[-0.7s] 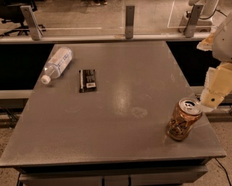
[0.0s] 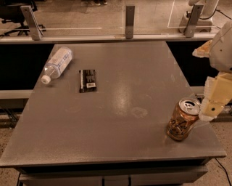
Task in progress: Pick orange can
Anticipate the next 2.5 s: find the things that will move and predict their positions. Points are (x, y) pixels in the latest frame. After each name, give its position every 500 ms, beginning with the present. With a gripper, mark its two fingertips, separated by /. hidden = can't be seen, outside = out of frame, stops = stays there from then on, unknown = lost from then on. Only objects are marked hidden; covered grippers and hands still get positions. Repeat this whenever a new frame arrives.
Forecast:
orange can: (184, 119) (184, 119) (184, 119) (184, 116) (184, 108) (185, 102)
robot gripper: (193, 54)/(204, 118) (187, 64)/(200, 125) (180, 75)/(197, 131) (177, 83)/(194, 131) (181, 84)/(193, 119) (184, 85)/(192, 111)

